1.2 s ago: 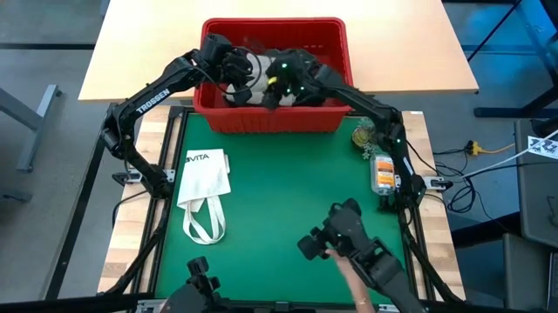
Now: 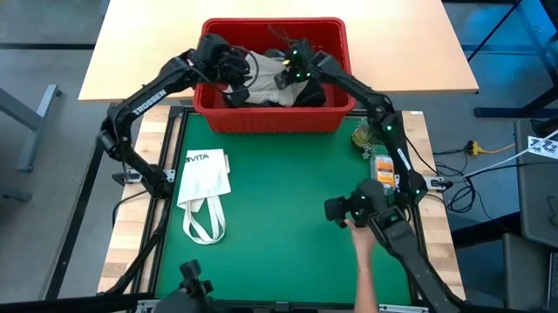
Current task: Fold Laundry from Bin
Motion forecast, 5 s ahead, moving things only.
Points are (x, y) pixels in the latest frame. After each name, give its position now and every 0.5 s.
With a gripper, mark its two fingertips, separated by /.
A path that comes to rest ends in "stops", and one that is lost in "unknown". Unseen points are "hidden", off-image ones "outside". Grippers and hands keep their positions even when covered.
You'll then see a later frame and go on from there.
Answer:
left gripper: (249, 67)/(248, 82) (233, 96)/(232, 108) (217, 126)/(216, 135) (214, 141)/(214, 148) (222, 147)/(222, 154) (226, 150)/(227, 156) (225, 157)/(226, 163) (224, 157)/(225, 163) (222, 157)/(223, 163) stops
right gripper: (281, 63)/(276, 80) (300, 95)/(297, 110) (319, 127)/(318, 139) (333, 154)/(333, 165) (342, 177)/(344, 187) (345, 187)/(347, 197) (344, 180)/(345, 190) (344, 185)/(347, 193) (349, 201)/(354, 210) (355, 207)/(361, 217) (354, 206)/(360, 216)

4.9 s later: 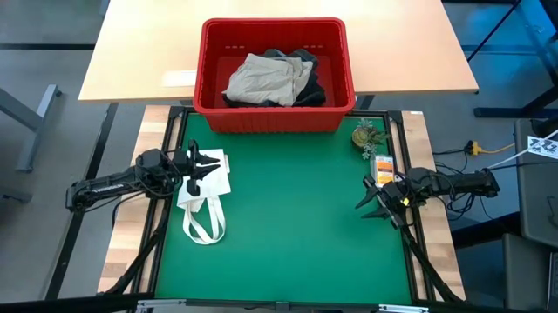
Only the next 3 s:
right gripper: (355, 208)/(361, 217) (351, 198)/(355, 209) stops

